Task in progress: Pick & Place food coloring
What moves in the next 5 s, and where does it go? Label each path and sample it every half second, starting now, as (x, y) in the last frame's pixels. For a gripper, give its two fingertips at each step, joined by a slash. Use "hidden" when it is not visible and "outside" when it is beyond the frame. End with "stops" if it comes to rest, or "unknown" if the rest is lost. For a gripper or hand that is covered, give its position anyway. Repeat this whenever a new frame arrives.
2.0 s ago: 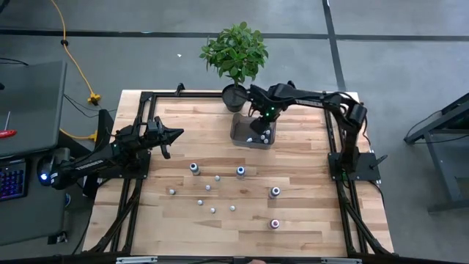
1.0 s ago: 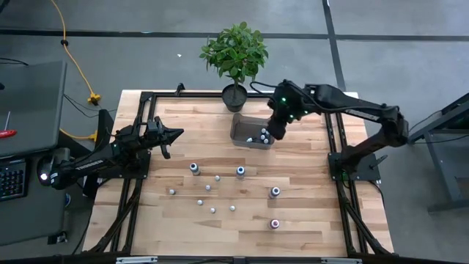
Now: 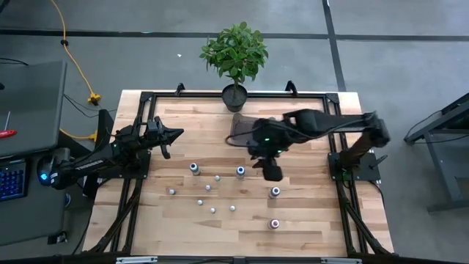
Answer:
robot's right gripper: (252, 167)/(251, 161) (235, 188)/(234, 181) (239, 203)/(239, 197) (240, 212)/(239, 203) (237, 210)/(235, 200) (233, 211)/(231, 201) (233, 211)/(231, 201) (233, 212)/(231, 202) (233, 213)/(231, 203) (233, 212)/(232, 205) (232, 214)/(231, 210)

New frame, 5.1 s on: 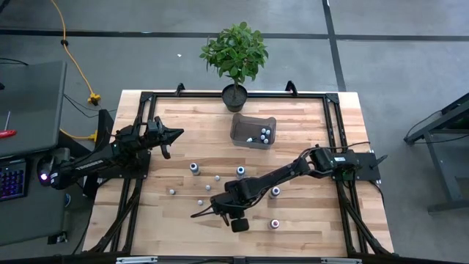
robot's right gripper: (233, 214)/(232, 210) (233, 214)/(232, 210) (235, 215)/(234, 208) (235, 215)/(234, 209) (235, 214)/(234, 211) (232, 204)/(232, 201) (243, 190)/(243, 187) (252, 157)/(254, 153) (258, 137)/(260, 134) (260, 126)/(262, 124) (265, 120)/(267, 118)

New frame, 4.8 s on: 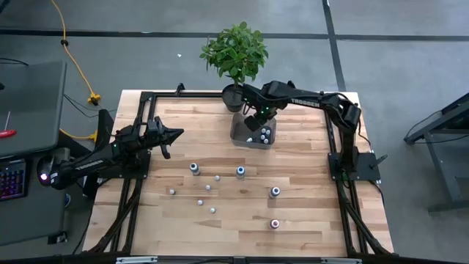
robot's right gripper: (262, 121)/(264, 119) (264, 123)/(266, 122) (267, 125)/(269, 123) (265, 127)/(268, 126) (266, 128)/(269, 126) (265, 128)/(270, 126) (263, 123)/(267, 120) (257, 131)/(260, 127) (249, 163)/(249, 157) (237, 175)/(236, 170) (227, 198)/(225, 192)

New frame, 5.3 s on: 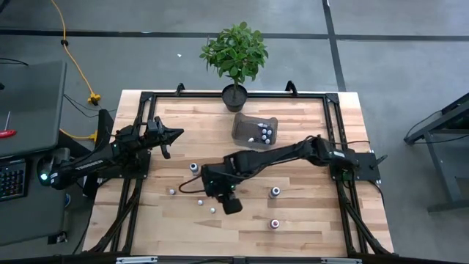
robot's right gripper: (220, 202)/(218, 197) (219, 212)/(216, 204) (216, 213)/(212, 204) (214, 214)/(211, 206) (214, 214)/(211, 207) (214, 213)/(211, 207) (214, 215)/(211, 208) (214, 214)/(211, 208) (214, 213)/(212, 210) (213, 206)/(213, 203) (226, 176)/(226, 172)

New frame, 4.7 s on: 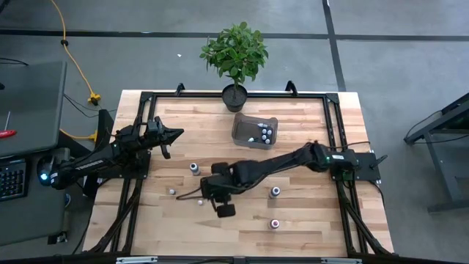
robot's right gripper: (215, 196)/(215, 192) (239, 153)/(239, 149) (251, 132)/(252, 130) (259, 135)/(261, 133) (260, 124)/(262, 122) (262, 125)/(264, 123) (259, 128)/(262, 126) (258, 129)/(260, 127) (258, 133)/(260, 131) (258, 135)/(260, 133) (257, 137)/(261, 133)

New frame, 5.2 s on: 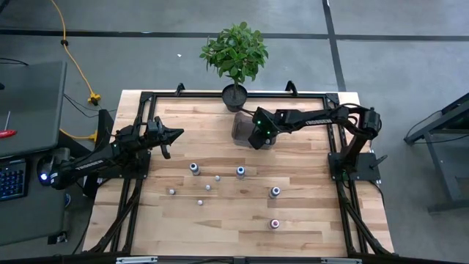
robot's right gripper: (257, 136)/(261, 132) (255, 132)/(259, 129) (263, 128)/(267, 123) (275, 125)/(277, 120) (295, 137)/(295, 137) (295, 147)/(295, 147) (292, 151)/(292, 151) (294, 154)/(294, 154) (292, 153)/(292, 153) (288, 159)/(288, 159) (288, 160)/(288, 160)

